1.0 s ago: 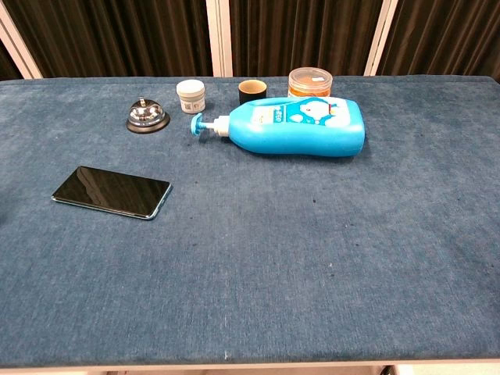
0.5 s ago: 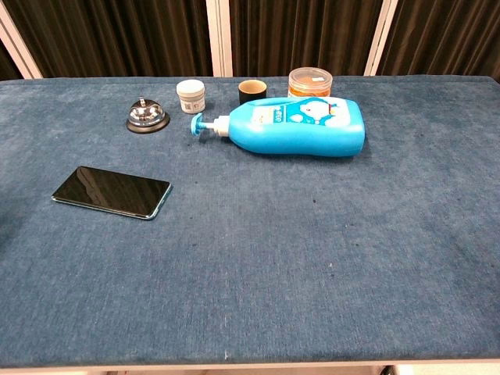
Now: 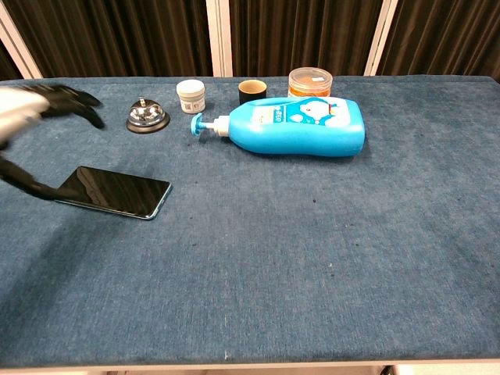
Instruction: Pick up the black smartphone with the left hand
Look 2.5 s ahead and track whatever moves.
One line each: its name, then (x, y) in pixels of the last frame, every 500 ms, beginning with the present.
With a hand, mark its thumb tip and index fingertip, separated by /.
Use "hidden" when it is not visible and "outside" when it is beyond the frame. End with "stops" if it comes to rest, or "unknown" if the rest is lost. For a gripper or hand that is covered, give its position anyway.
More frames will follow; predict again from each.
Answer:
left robot hand: (79, 195)/(103, 127) (113, 212)/(135, 161) (113, 217)/(134, 171) (117, 210)/(136, 176) (116, 188)/(128, 183) (109, 190)/(134, 165)

